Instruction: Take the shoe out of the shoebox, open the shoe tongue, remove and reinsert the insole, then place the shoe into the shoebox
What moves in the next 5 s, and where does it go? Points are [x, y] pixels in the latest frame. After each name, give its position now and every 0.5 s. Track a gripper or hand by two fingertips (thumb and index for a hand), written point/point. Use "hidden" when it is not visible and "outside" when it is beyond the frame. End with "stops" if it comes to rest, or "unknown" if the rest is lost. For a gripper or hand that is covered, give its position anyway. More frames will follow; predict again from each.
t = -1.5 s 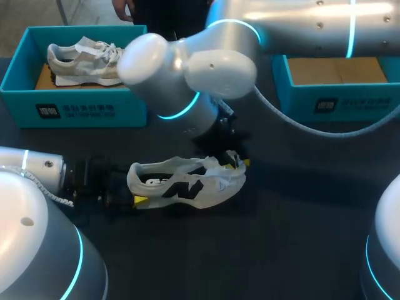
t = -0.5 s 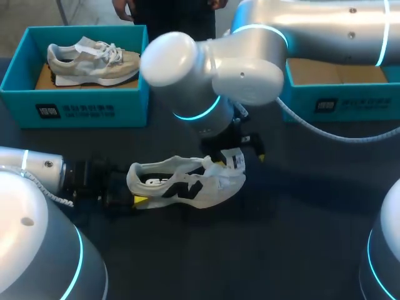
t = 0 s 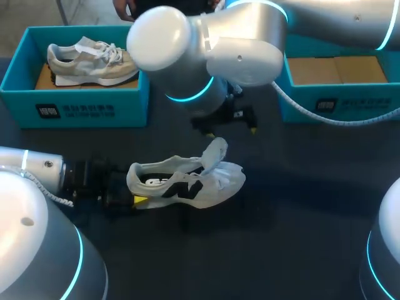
hand on the left: [135, 13]/[134, 21] [135, 13]/[133, 21] [134, 14]/[132, 21] [134, 14]/[132, 21] [133, 14]/[132, 21] [137, 18]/[135, 26] [143, 23]/[139, 31] [148, 29]/[143, 36] [156, 32]/[152, 39] [165, 34]/[163, 41] [171, 34]/[170, 42]
hand on the right: [209, 2]/[212, 8] [211, 2]/[214, 8] [212, 2]/[216, 7] outside outside outside outside [222, 19]/[224, 26] [230, 22]/[232, 30] [239, 27]/[242, 34] [245, 30]/[247, 36]
robot's right gripper: [217, 133]/[250, 128] [216, 124]/[228, 122] [209, 124]/[210, 124] [210, 124]/[210, 124] [192, 131]/[192, 131] [171, 145]/[171, 145] [167, 162]/[167, 162] [164, 167]/[164, 167] [166, 173]/[166, 173] [172, 177]/[172, 177] [171, 177]/[172, 170]

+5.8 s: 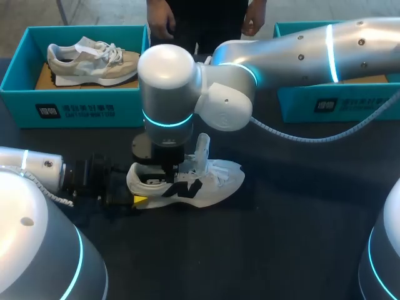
black insole: [186, 183] [186, 182] [186, 181] [185, 177] [184, 174] [181, 172] [178, 171] [175, 170] [180, 174] [184, 178] [184, 177]
hand on the left: [173, 31]/[172, 38] [174, 32]/[172, 40] [176, 34]/[173, 41] [175, 32]/[173, 40] [174, 30]/[173, 38] [171, 36]/[168, 44] [168, 44]/[162, 52] [164, 52]/[156, 61] [160, 117]/[153, 122] [160, 157]/[152, 163] [157, 158]/[149, 168]
robot's right gripper: [171, 182]/[171, 175] [174, 180]/[174, 180] [174, 169]/[174, 169] [180, 163]/[180, 163] [179, 158]/[179, 158] [169, 154]/[169, 154] [161, 158]/[159, 148] [164, 161]/[160, 133] [177, 160]/[176, 130] [188, 158]/[189, 126] [189, 158]/[190, 126]

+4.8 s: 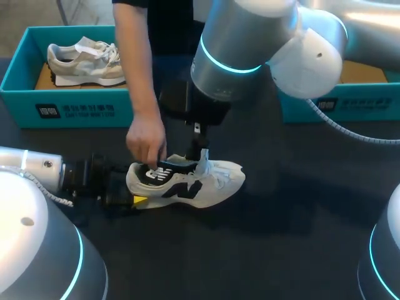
hand on the left: [163, 159]/[154, 169] [148, 157]/[142, 166] [199, 41]/[194, 50] [175, 22]/[172, 28] [152, 2]/[150, 7] outside outside outside outside outside outside
robot's right gripper: [189, 159]/[190, 126] [189, 158]/[190, 126] [188, 159]/[189, 128] [179, 158]/[180, 130] [163, 162]/[162, 138] [159, 162]/[158, 146] [163, 159]/[162, 148] [161, 161]/[160, 157] [160, 162]/[159, 163] [157, 167]/[157, 169] [156, 170]/[156, 173]

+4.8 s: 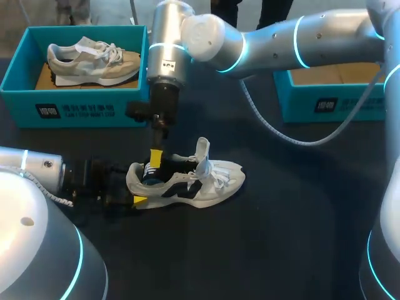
black insole: [184, 176] [184, 176] [183, 175] [182, 174] [173, 165] [164, 154] [157, 134] [157, 124] [155, 118] [150, 93] [152, 68]
robot's right gripper: [155, 168]/[156, 172] [159, 170]/[159, 174] [163, 170]/[163, 172] [160, 173]/[159, 173] [154, 167]/[154, 167] [144, 145]/[144, 145] [138, 122]/[138, 122] [137, 114]/[137, 113] [134, 106]/[134, 105] [130, 79]/[130, 79] [135, 48]/[135, 48]

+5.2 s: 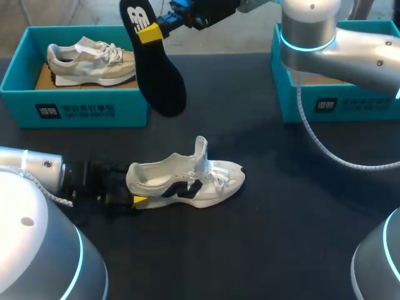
black insole: [154, 58] [171, 56] [188, 54] [202, 56] [215, 61] [225, 68] [226, 85] [228, 102] [225, 114] [225, 117] [226, 118]
robot's right gripper: [140, 38]/[139, 38] [143, 37]/[142, 37] [170, 27]/[169, 27] [185, 22]/[185, 22] [188, 29]/[188, 29] [204, 20]/[205, 21] [207, 39]/[208, 40] [209, 53]/[209, 54] [210, 67]/[210, 68] stops

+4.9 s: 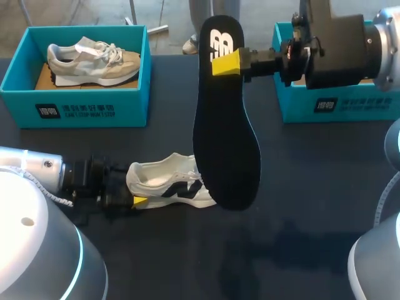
robot's left gripper: [145, 175]/[146, 199] [141, 175]/[141, 201] [128, 172]/[128, 199] [120, 164]/[119, 190] [119, 160]/[118, 187] [121, 149]/[117, 176] [132, 146]/[124, 171] [136, 143]/[128, 168] [138, 148]/[131, 174] [139, 150]/[132, 176] [141, 145]/[137, 171]

